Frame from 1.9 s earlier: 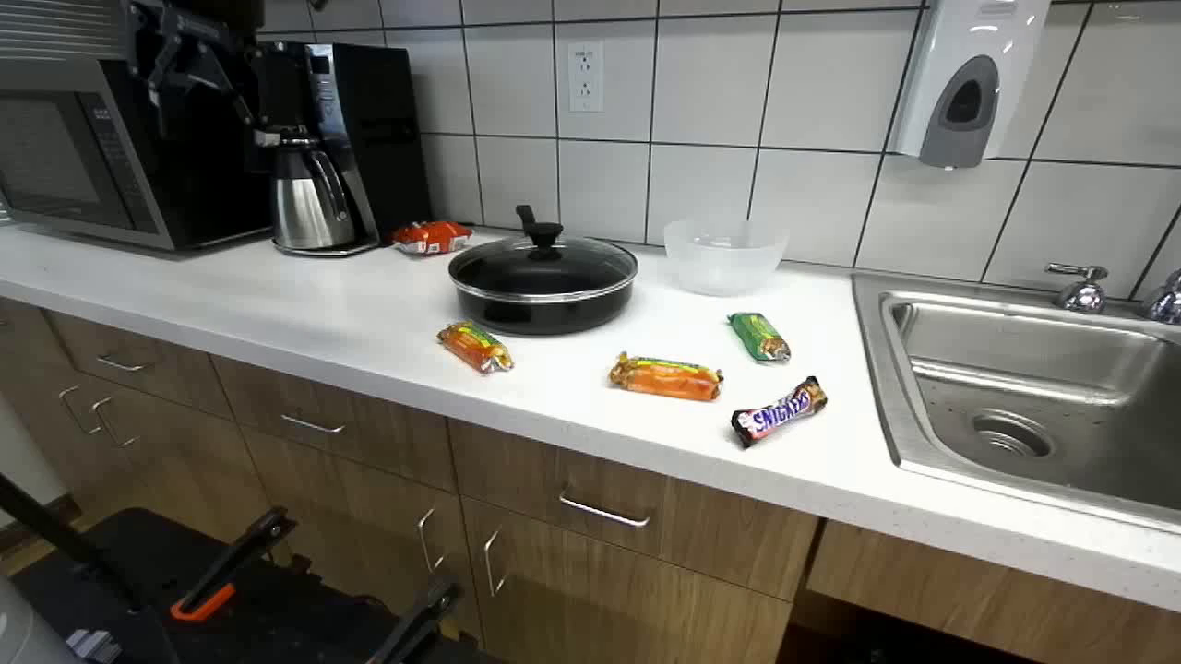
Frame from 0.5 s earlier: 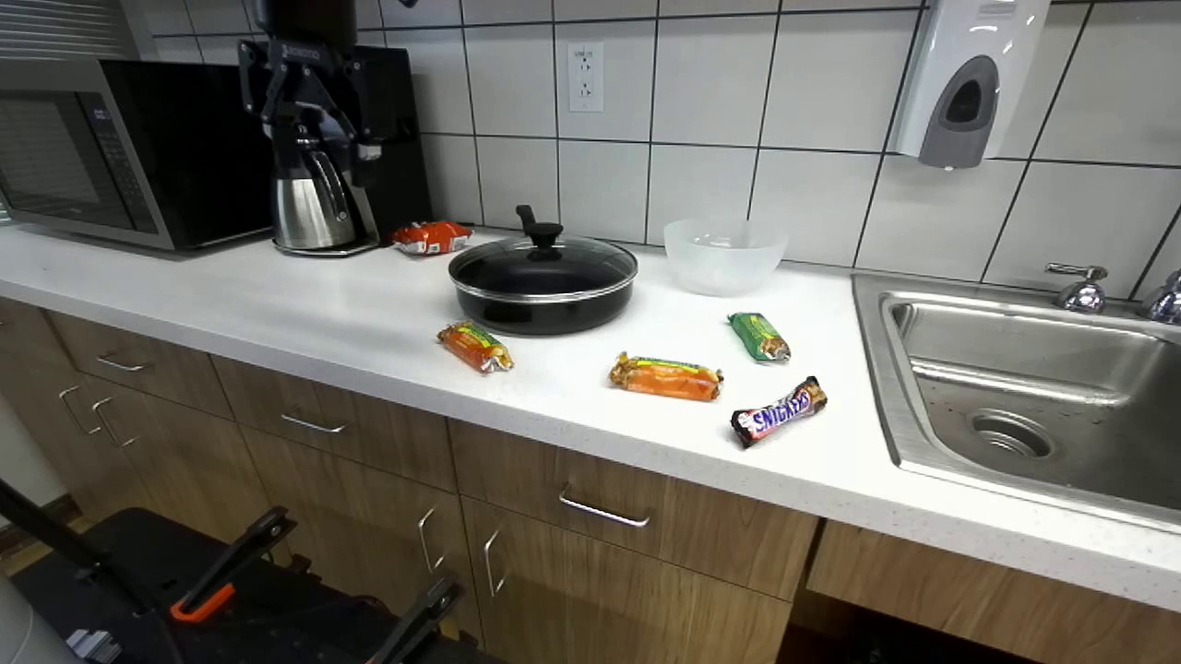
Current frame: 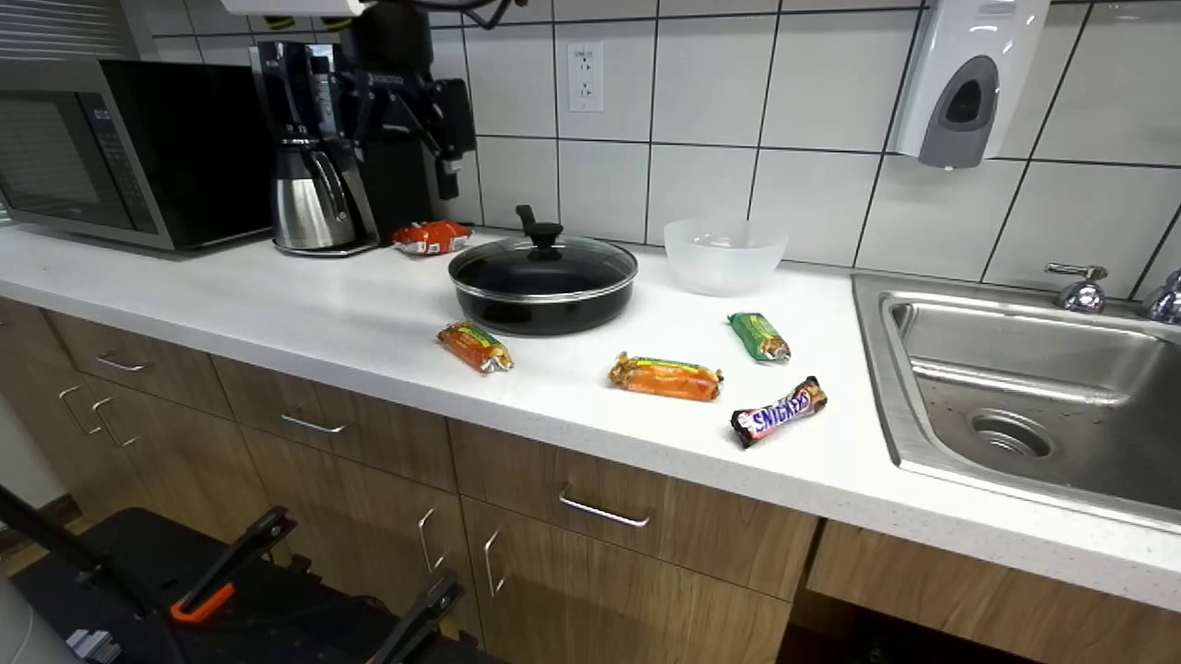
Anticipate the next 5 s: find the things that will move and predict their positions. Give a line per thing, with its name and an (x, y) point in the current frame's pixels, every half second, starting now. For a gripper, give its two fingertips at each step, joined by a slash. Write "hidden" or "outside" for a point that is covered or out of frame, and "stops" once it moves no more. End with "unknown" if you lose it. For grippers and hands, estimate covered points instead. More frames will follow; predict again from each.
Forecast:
glass pan lid with black knob: (543, 264) (543, 264) (543, 264) (543, 264) (543, 264) (543, 264) (542, 263) (539, 261) (531, 249) (506, 227) (472, 219)
gripper: (445, 197)/(379, 186) (510, 216)/(447, 207) (540, 220)/(481, 211) (559, 225)/(503, 216) (562, 223)/(509, 215) (562, 229)/(511, 222) (567, 240)/(517, 234) (559, 242)/(525, 238) (551, 225)/(517, 223) (527, 199)/(492, 199) (489, 190)/(455, 191)

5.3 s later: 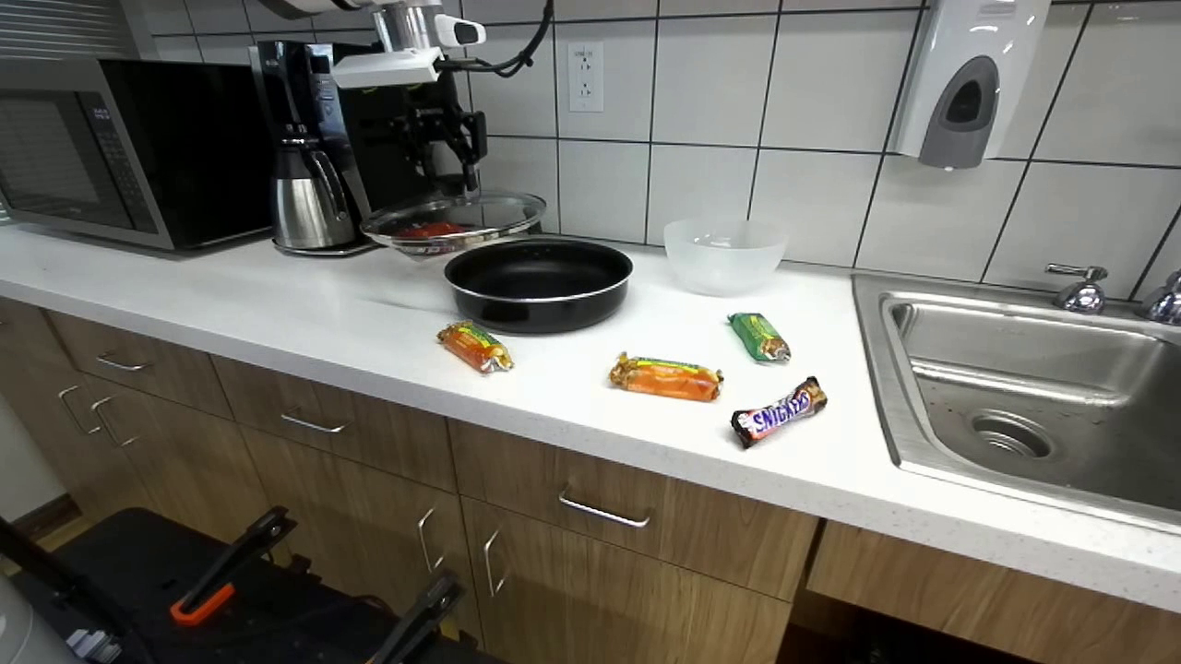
glass pan lid with black knob: (454, 218) (414, 223) (384, 233) (366, 242) (358, 251) (347, 252) (331, 257) (323, 268) (319, 282) (323, 291) (323, 291)
gripper: (471, 189)/(437, 190) (432, 195)/(397, 197) (402, 206)/(368, 207) (387, 219)/(353, 219) (379, 228)/(345, 228) (369, 228)/(334, 229) (352, 233)/(317, 234) (343, 241)/(306, 242) (342, 258)/(307, 257) (347, 241)/(298, 239) (353, 206)/(302, 204)

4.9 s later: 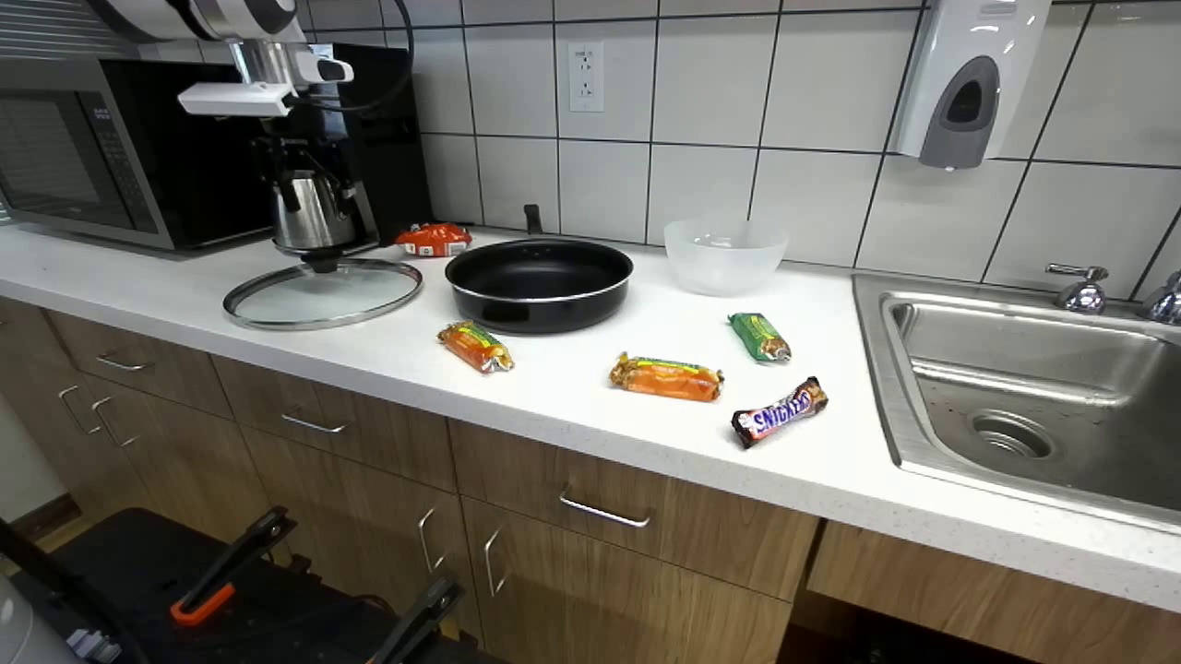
gripper: (348, 214)/(296, 212) (378, 192)/(327, 189) (411, 187)/(362, 183) (453, 186)/(405, 183) (501, 191)/(453, 185) (520, 207)/(473, 198) (495, 235)/(442, 222) (475, 267)/(412, 252) (469, 295)/(400, 280) (474, 322)/(404, 306) (484, 333)/(414, 318)

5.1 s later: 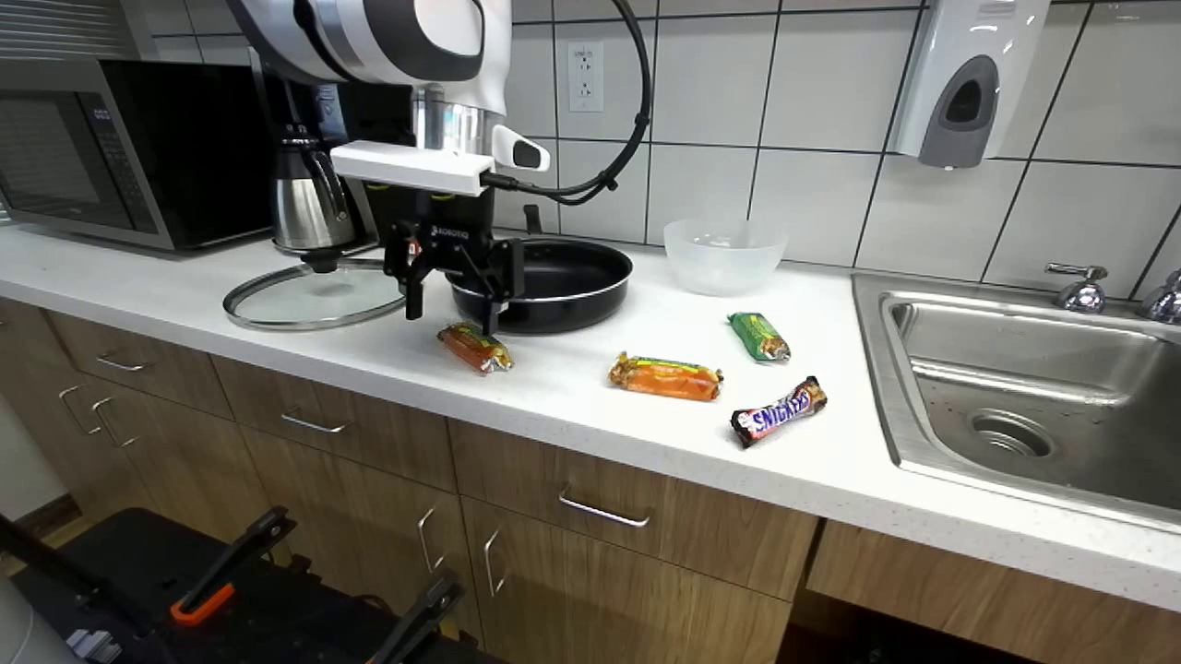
orange and green snack bar: (474, 347) (474, 347) (474, 347) (474, 347) (474, 347) (474, 347) (473, 346) (457, 340) (424, 330) (404, 315) (418, 291)
gripper: (486, 333)/(415, 319) (497, 336)/(425, 325) (496, 342)/(423, 333) (503, 347)/(430, 340) (507, 352)/(435, 346) (508, 355)/(441, 350) (493, 356)/(456, 353) (482, 353)/(448, 351) (440, 344)/(406, 342) (419, 324)/(383, 323) (433, 302)/(398, 302)

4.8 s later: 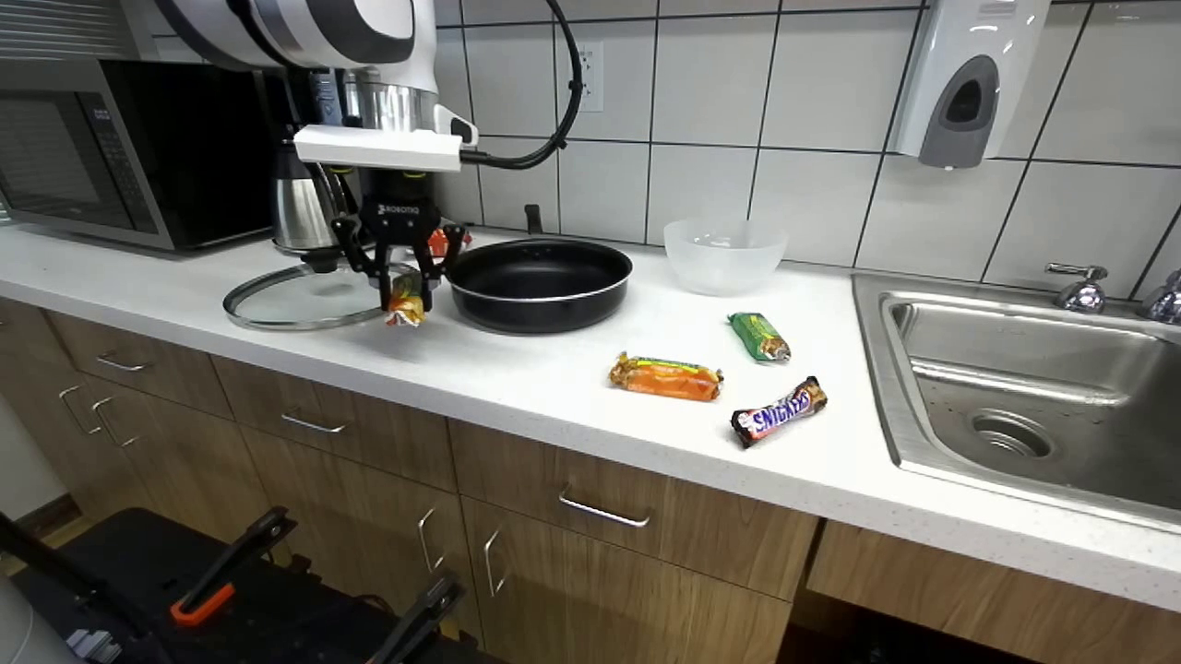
orange and green snack bar: (406, 301) (437, 277) (482, 262) (496, 263) (511, 265) (512, 267) (491, 273) (495, 283) stops
gripper: (424, 310)/(388, 309) (456, 286)/(421, 285) (500, 270)/(468, 269) (530, 271)/(500, 270) (540, 275)/(512, 275) (527, 273)/(501, 272) (503, 280)/(477, 279) (506, 284)/(466, 282) (515, 264)/(459, 261) (521, 232)/(463, 230) (536, 223)/(478, 220)

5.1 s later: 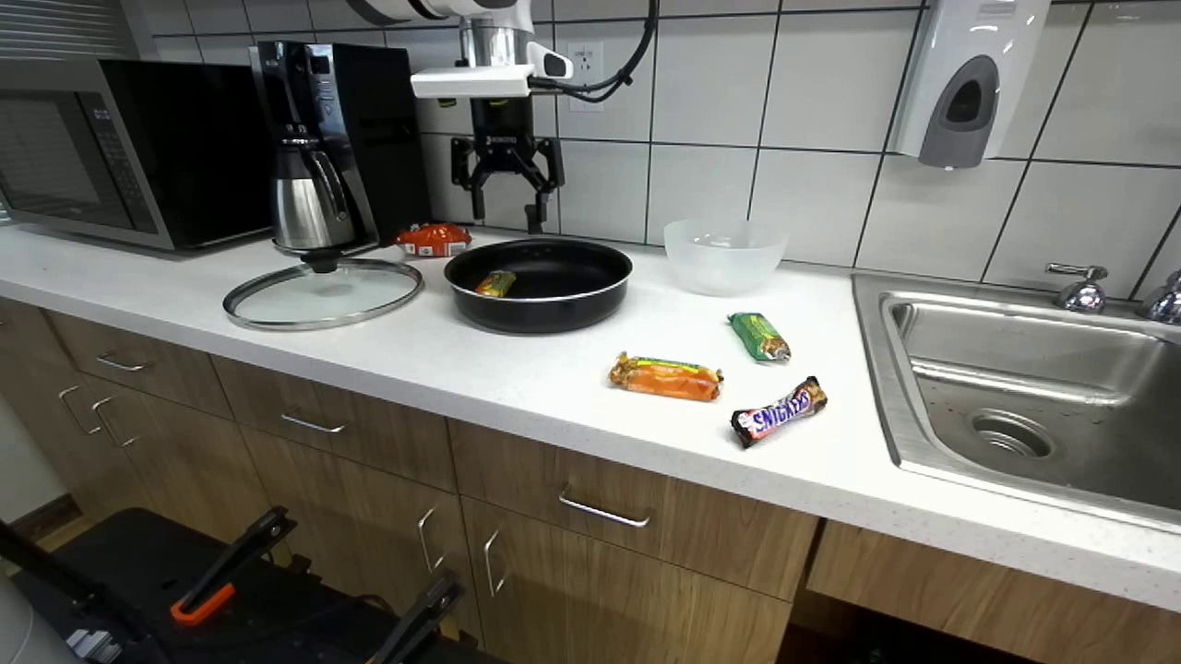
gripper: (539, 222)/(481, 219) (565, 217)/(505, 216) (586, 220)/(525, 219) (598, 226)/(537, 224) (597, 227)/(536, 224) (605, 229)/(543, 228) (654, 228)/(583, 229) (705, 236)/(627, 239) (728, 253)/(650, 254) (760, 272)/(682, 275) (780, 286)/(705, 289)

